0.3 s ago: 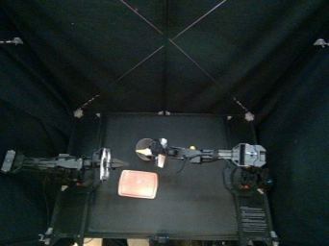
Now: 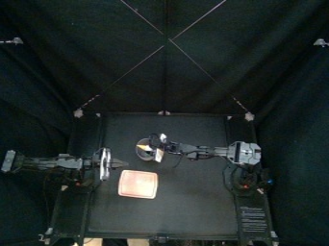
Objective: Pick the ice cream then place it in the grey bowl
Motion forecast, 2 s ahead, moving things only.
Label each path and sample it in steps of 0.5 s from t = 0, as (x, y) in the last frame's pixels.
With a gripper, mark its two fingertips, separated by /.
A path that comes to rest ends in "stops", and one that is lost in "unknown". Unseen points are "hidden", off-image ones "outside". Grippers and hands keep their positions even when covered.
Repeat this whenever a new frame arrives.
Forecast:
right gripper: (149, 142)/(145, 154) (152, 138)/(147, 153) (182, 149)/(182, 160) (193, 156)/(193, 167) (199, 160)/(199, 171)

